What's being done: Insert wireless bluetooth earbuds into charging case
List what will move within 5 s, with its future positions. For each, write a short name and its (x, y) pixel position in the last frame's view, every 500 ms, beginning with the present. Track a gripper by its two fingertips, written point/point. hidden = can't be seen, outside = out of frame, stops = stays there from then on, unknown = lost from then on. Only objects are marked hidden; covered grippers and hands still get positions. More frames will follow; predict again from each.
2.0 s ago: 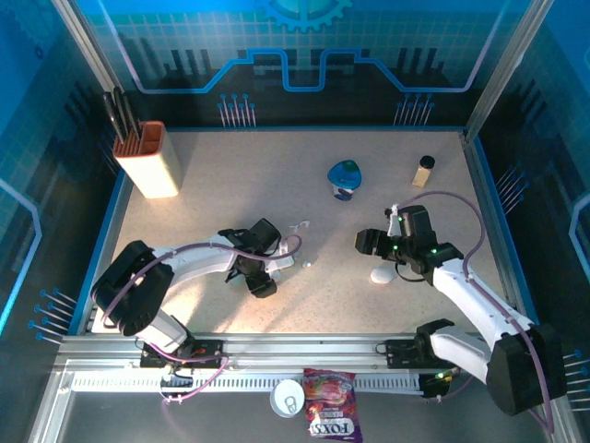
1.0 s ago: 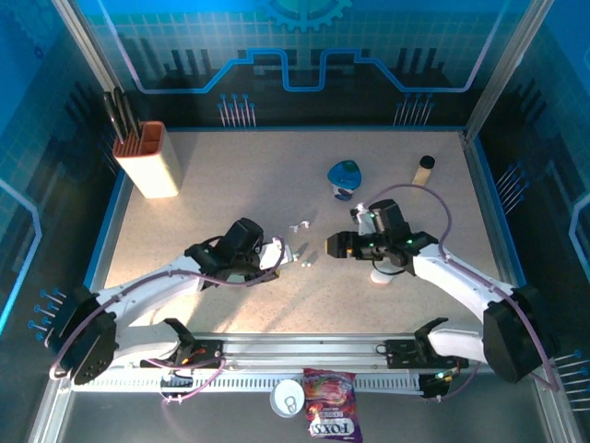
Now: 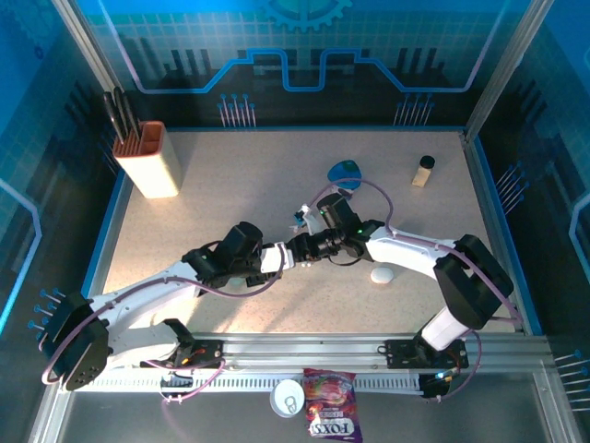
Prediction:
white charging case: (289, 256) (290, 251) (307, 231) (301, 241) (299, 240) (298, 239) (298, 238) (297, 237) (294, 233) stops
robot's left gripper: (277, 256)/(279, 269) (277, 247)/(283, 273) (287, 236)/(294, 266) (301, 240)/(300, 258) (301, 240)/(300, 254) (302, 241)/(301, 252) (302, 243)/(301, 248) (297, 247)/(298, 253) (295, 239)/(296, 245) stops
robot's right gripper: (284, 253)/(290, 253) (288, 246)/(291, 245) (315, 222)/(317, 219) (309, 233)/(310, 229) (308, 233)/(309, 229) (308, 230)/(309, 226) (307, 232)/(312, 217) (310, 213)/(324, 201) (321, 207)/(336, 210) (296, 230)/(307, 234) (295, 226)/(304, 230)

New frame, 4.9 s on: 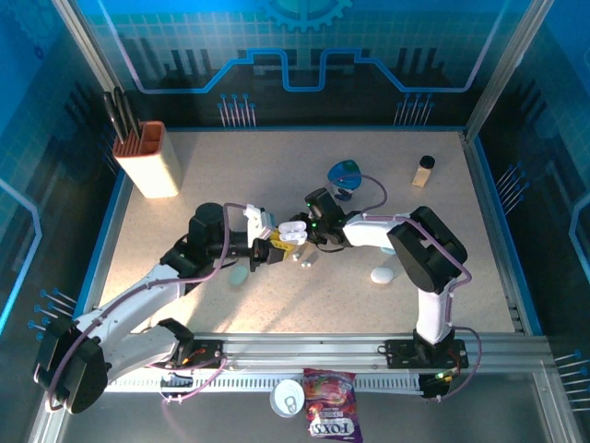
white earbud: hidden hidden hidden (297, 221) (301, 215) (305, 207) (297, 216) (291, 225) (289, 227) stops
robot's right gripper: (294, 225)/(304, 229) (296, 223)/(304, 227) (296, 221)/(301, 224) (301, 219)/(305, 220) (327, 191)/(331, 190) (319, 199)/(323, 196) (301, 213)/(305, 209) (294, 220)/(297, 216) (292, 222)/(295, 218) (289, 227)/(297, 215) (335, 196)/(351, 193)

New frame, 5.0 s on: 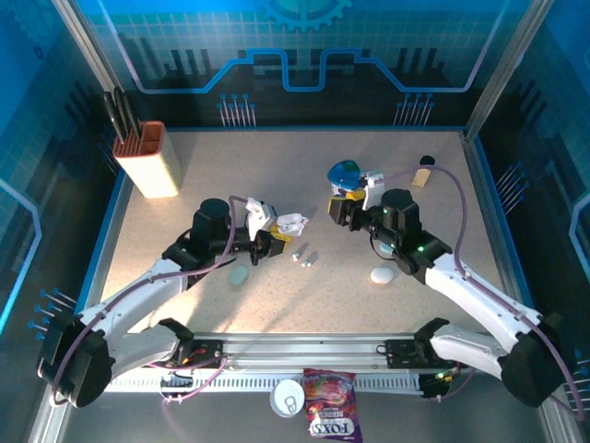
white earbud: (304, 221) (304, 221) hidden hidden (309, 228) (315, 229) hidden hidden hidden hidden (340, 264)
robot's right gripper: (336, 196)/(351, 193) (320, 217)/(334, 221) (304, 215)/(312, 217) (307, 217)/(312, 218) (317, 224)/(322, 224) (330, 240)/(335, 239) (338, 258)/(350, 258) (339, 253)/(347, 253) (342, 258)/(351, 258) (343, 255)/(355, 255) (338, 253)/(346, 253)

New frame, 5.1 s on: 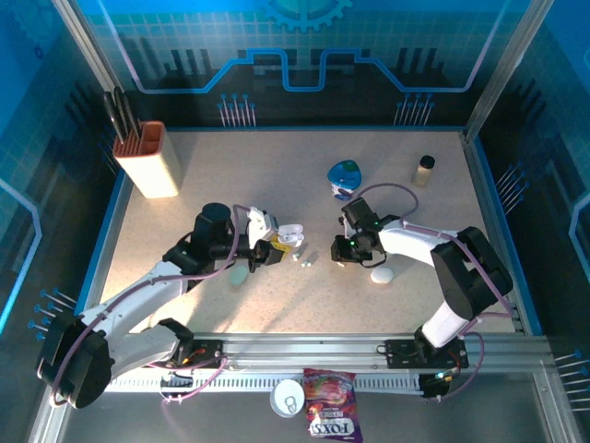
white charging case: (290, 236) (290, 234) (295, 224) (304, 211) (308, 209) (309, 208) stops
white earbud: (287, 240) (287, 238) (291, 228) (301, 215) (305, 213) (306, 212) stops
white earbud: (340, 264) (339, 264) hidden (329, 211) (323, 204) stops
robot's left gripper: (289, 243)/(291, 248) (289, 243)/(291, 248) (293, 231)/(295, 237) (303, 214)/(307, 219) (310, 218)/(313, 222) (311, 217)/(314, 221) (309, 212)/(313, 217) (310, 208)/(313, 212) (310, 209)/(313, 213) stops
robot's right gripper: (339, 254)/(346, 255) (340, 253)/(344, 253) (339, 224)/(342, 225) (338, 198)/(340, 198) (327, 193)/(329, 193) (323, 192)/(324, 192) (324, 192)/(326, 192) (324, 193)/(330, 192) (332, 193)/(338, 192) (329, 194)/(330, 194) (326, 196)/(327, 196)

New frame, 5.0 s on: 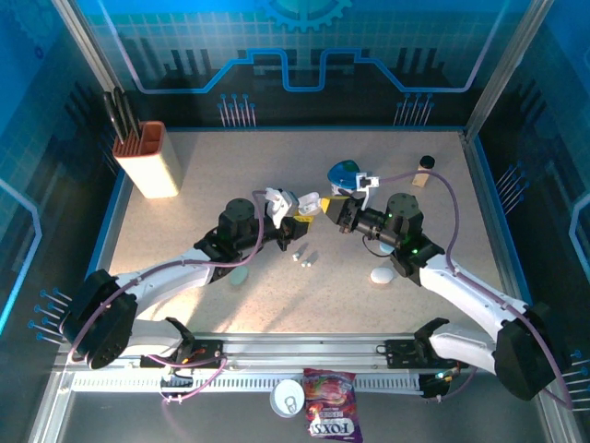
white charging case: (309, 204) (308, 205) (308, 205) (307, 207) (304, 217) (298, 222) (297, 224) (294, 230) (295, 233) (297, 238) (305, 233)
white earbud: (306, 209) (305, 209) (305, 210) (304, 211) (300, 221) (294, 226) (293, 227) (290, 234) hidden hidden hidden
white earbud: (320, 203) (315, 206) (311, 207) (310, 208) (308, 219) (302, 224) (302, 225) (299, 232) hidden hidden hidden
robot's left gripper: (310, 213)/(313, 218) (309, 214)/(312, 218) (308, 214)/(312, 218) (308, 213)/(311, 217) (301, 223)/(304, 229) (297, 230)/(299, 236) (294, 228)/(297, 234) (290, 234)/(292, 240) (290, 236)/(292, 243) (293, 235)/(294, 241) (295, 242)/(296, 248)
robot's right gripper: (326, 196)/(327, 196) (319, 199)/(323, 198) (312, 200)/(317, 199) (317, 198)/(326, 195) (313, 186)/(334, 182) (304, 209)/(330, 199) (319, 223)/(342, 210) (306, 204)/(326, 190) (296, 214)/(315, 198) (315, 243)/(329, 216) (306, 243)/(307, 221)

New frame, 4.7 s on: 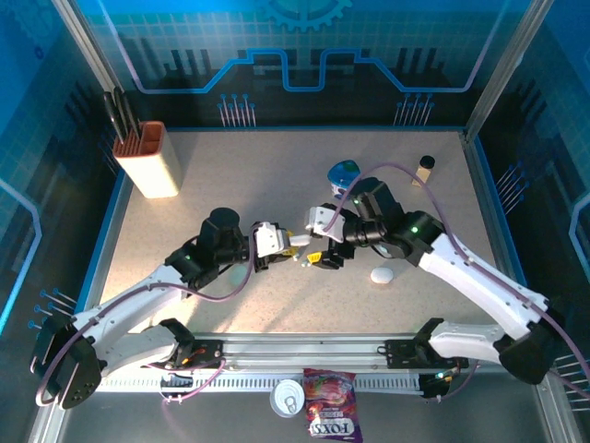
white charging case: (298, 240) (309, 229) (320, 217) (332, 213) (343, 219) (354, 225) (354, 225) (354, 225) hidden hidden hidden
pale green charging case: (239, 275) (239, 275) (239, 275) (239, 275) (239, 275) (239, 275) (238, 273) (242, 265) (261, 228) (274, 206) (279, 200)
robot's left gripper: (295, 240)/(296, 247) (295, 241)/(296, 248) (288, 225)/(296, 262) (263, 229)/(280, 260) (249, 247)/(267, 273) (237, 262)/(256, 282) (237, 269)/(248, 280) (237, 260)/(246, 266) (255, 217)/(264, 213) (270, 208)/(272, 199) (276, 200)/(277, 190)
robot's right gripper: (311, 250)/(318, 219) (307, 241)/(307, 233) (316, 228)/(317, 223) (344, 221)/(348, 221) (349, 219)/(364, 223) (353, 205)/(372, 206) (353, 207)/(372, 208) (346, 203)/(365, 201) (305, 208)/(321, 192) (284, 212)/(297, 196) (281, 203)/(288, 195)

